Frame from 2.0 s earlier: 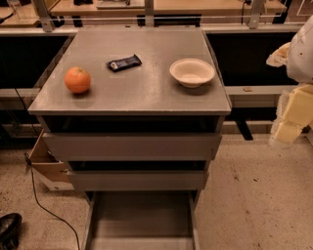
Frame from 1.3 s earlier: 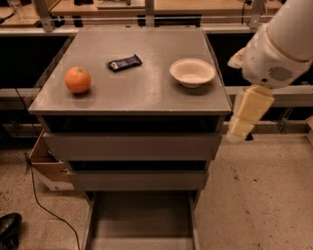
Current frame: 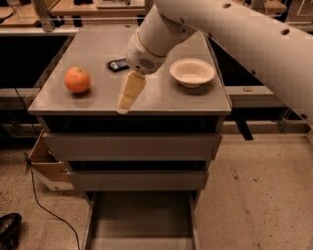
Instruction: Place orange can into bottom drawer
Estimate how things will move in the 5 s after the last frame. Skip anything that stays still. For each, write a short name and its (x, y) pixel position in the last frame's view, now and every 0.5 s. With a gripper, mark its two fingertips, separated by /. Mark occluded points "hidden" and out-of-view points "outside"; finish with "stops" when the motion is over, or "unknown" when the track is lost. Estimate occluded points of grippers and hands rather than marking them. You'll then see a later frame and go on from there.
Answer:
orange fruit: (78, 80) (78, 80) (78, 80) (78, 80) (78, 80) (78, 79) (79, 77) (88, 82) (98, 87) (106, 96) (113, 115)
robot gripper: (122, 111)/(126, 52) (112, 107)/(117, 51) (99, 102)/(108, 50) (85, 97)/(98, 51) (75, 96)/(87, 60) (69, 93)/(79, 67) (72, 89)/(79, 69) (81, 95)/(89, 73) (91, 101)/(99, 76) (99, 112)/(108, 85) (105, 131)/(114, 103)

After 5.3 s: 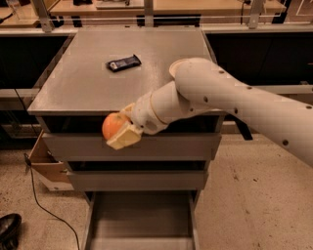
orange fruit: (117, 127) (123, 142) (130, 158) (134, 172) (133, 185) (134, 199) (134, 213) (134, 222) (132, 224) stops
robot gripper: (110, 144)/(118, 115) (117, 159)/(124, 130) (124, 174)/(130, 145) (129, 189)/(134, 159) (129, 201)/(134, 173) (130, 214)/(134, 187) (130, 227)/(134, 201) (130, 236)/(133, 211) (128, 238)/(131, 212) stops

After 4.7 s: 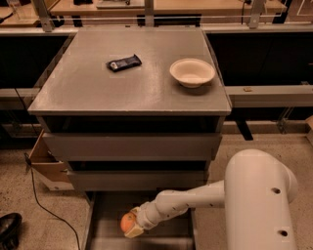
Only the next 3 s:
orange fruit: (130, 223) (132, 226) (134, 228) (133, 230) (131, 230) (131, 232) (134, 233)
robot gripper: (126, 235)/(130, 213) (128, 237)/(132, 215) (130, 238)/(134, 218) (129, 240)/(134, 220) (128, 241)/(132, 221) (128, 244)/(134, 218) (133, 248)/(141, 213)

